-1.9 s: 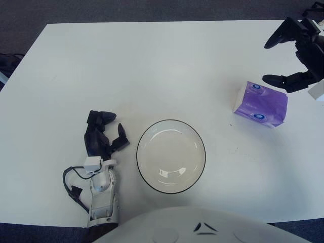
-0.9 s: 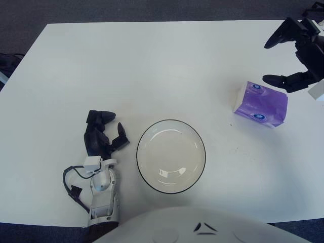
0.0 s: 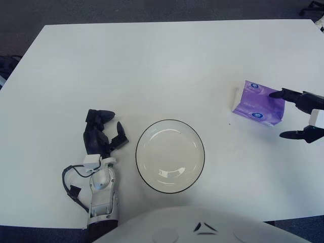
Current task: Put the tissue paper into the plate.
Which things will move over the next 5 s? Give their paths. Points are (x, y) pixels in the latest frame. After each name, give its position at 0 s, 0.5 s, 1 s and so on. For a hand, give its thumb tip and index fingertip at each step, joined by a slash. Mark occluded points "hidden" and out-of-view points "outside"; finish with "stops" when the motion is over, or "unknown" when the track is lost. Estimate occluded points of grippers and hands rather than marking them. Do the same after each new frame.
purple tissue pack: (259, 103) (261, 104) (261, 104) (261, 104) (261, 104) (261, 104) (261, 104) (260, 104) (256, 101) (251, 96) (245, 90)
right robot hand: (280, 135)/(269, 95) (279, 132)/(271, 86) (273, 123)/(269, 85) (274, 122)/(271, 79) (274, 124)/(272, 78) (270, 128)/(265, 82) (264, 131)/(255, 86) (261, 131)/(253, 85) (255, 127)/(248, 83) (244, 119)/(240, 78) (234, 112)/(232, 73)

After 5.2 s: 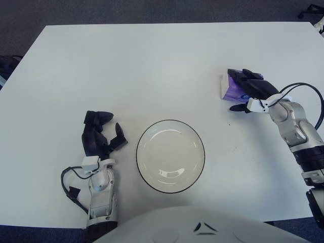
purple tissue pack: (242, 88) (242, 87) (242, 91) (241, 95) (239, 99) (236, 98) (233, 97) (221, 95) (207, 94) (204, 93) (203, 93)
left robot hand: (117, 123)/(113, 115) (117, 123)/(112, 115) (118, 123)/(114, 115) (118, 123)/(114, 115) (118, 123)/(114, 115) (118, 123)/(114, 115) (118, 122)/(114, 114) (119, 120)/(115, 112) (119, 118)/(115, 110) stops
right robot hand: (230, 109)/(228, 71) (228, 106)/(228, 70) (229, 104)/(228, 79) (230, 108)/(227, 85) (230, 113)/(226, 91) (229, 111)/(226, 91) (228, 108)/(226, 88) (221, 101)/(220, 85) (212, 93)/(213, 81) (202, 99)/(201, 88) (191, 109)/(188, 98)

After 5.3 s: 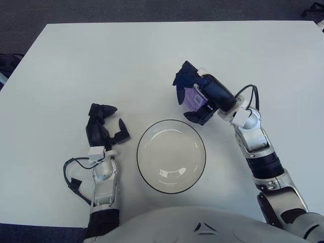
right robot hand: (184, 114)/(180, 104) (183, 103)/(169, 74) (186, 99)/(169, 56) (192, 103)/(173, 56) (199, 106)/(177, 62) (201, 107)/(180, 66) (199, 106)/(180, 69) (198, 107)/(178, 69) (197, 107)/(178, 68) (198, 106)/(181, 71) (200, 104)/(184, 76)

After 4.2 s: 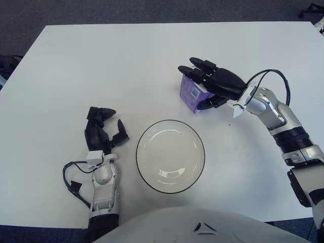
purple tissue pack: (199, 89) (201, 90) (202, 92) (202, 93) (199, 88) (194, 84) (188, 87) (185, 105) (190, 120) (194, 122) (189, 121)
right robot hand: (197, 107)/(179, 68) (199, 105)/(182, 73) (201, 103)/(185, 78) (202, 103)/(187, 80) (199, 100)/(186, 75) (196, 98)/(185, 71) (192, 103)/(181, 76) (194, 123)/(177, 102) (205, 137)/(181, 125) (210, 140)/(185, 133) (203, 139)/(177, 127)

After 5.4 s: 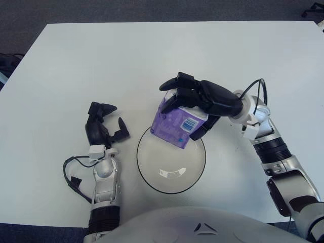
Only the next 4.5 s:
purple tissue pack: (179, 119) (179, 121) (178, 126) (178, 130) (178, 130) (177, 129) stops
right robot hand: (191, 137)/(161, 112) (189, 132)/(154, 93) (190, 133)/(155, 92) (196, 131)/(161, 90) (208, 120)/(178, 73) (212, 101)/(198, 65) (208, 93)/(205, 73) (205, 95)/(206, 82) (204, 98)/(208, 93) (204, 97)/(207, 93)

